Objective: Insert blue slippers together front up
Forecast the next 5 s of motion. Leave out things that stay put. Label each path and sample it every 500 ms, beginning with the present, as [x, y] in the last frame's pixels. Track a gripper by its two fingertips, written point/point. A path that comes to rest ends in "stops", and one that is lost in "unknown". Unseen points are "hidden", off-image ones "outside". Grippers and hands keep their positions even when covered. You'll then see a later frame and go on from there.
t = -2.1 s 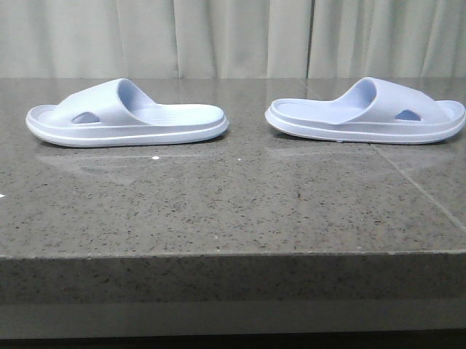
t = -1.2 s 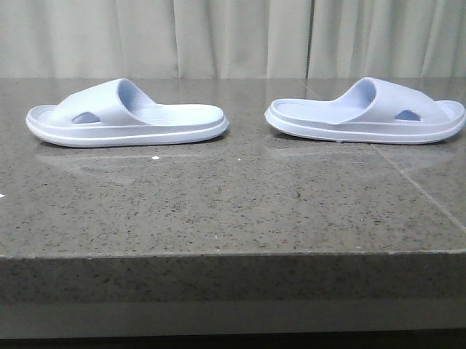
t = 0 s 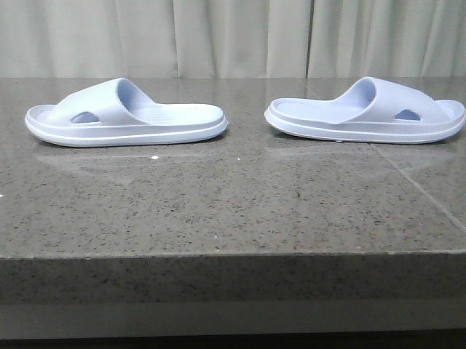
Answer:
light blue slipper: [125, 120] [125, 120] [125, 120] [125, 120] [125, 120] [125, 120] [125, 120] [125, 120] [142, 117] [144, 102] [142, 84]
left gripper: outside outside outside outside outside outside [31, 104]/[1, 130] [59, 104]/[33, 129] [71, 108]/[58, 129] [75, 87]/[60, 103] [75, 59]/[57, 69]

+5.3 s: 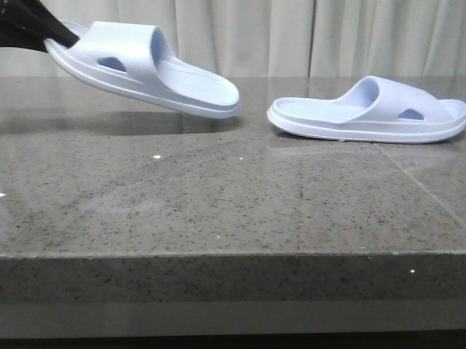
light blue slipper: [141, 73] [141, 76] [140, 76] [140, 77] [140, 77] [142, 69] [147, 55] [154, 39] [175, 25] [191, 2] [199, 28]
light blue slipper: [368, 116] [368, 116] [367, 115] [366, 115] [361, 115] [355, 84] [351, 26] [309, 1] [282, 1] [262, 0] [246, 6]
left gripper: [76, 42]/[55, 49] [75, 44]/[55, 52] [75, 45]/[55, 52] [75, 45]/[55, 52] [75, 45]/[55, 52] [77, 40]/[57, 47] [81, 29]/[62, 38] [85, 18]/[68, 28] [104, 7]/[88, 19] [119, 0]/[104, 2] [137, 0]/[121, 8]
right gripper: outside [449, 76]/[465, 100] [443, 84]/[463, 108] [436, 92]/[460, 115] [431, 101]/[452, 120] outside outside outside outside outside outside

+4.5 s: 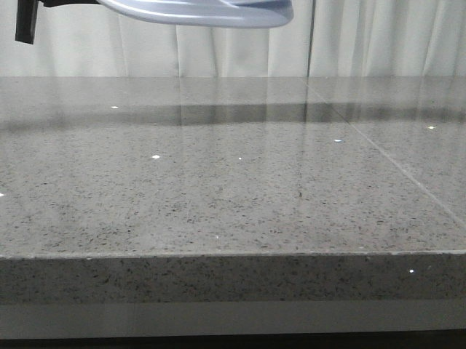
light blue slipper: [191, 1] [199, 28] [204, 29] [170, 35] [153, 58] [168, 95] [171, 120] [169, 125] stops
light blue slipper: [262, 0] [246, 6] [257, 7] [228, 21] [216, 47] [235, 76] [232, 87] [226, 87] stops
left gripper: [119, 0]/[104, 1] [138, 0]/[121, 8] [139, 3]/[123, 15] [108, 5]/[91, 17] [91, 22]/[73, 32] [101, 63]/[81, 71] [105, 96]/[72, 116] [35, 66]/[14, 88] outside outside outside
right gripper: outside outside [334, 0]/[346, 2] [334, 0]/[346, 12] [359, 0]/[372, 10] [374, 0]/[388, 6] [374, 0]/[387, 6] [401, 0]/[414, 2] outside outside outside

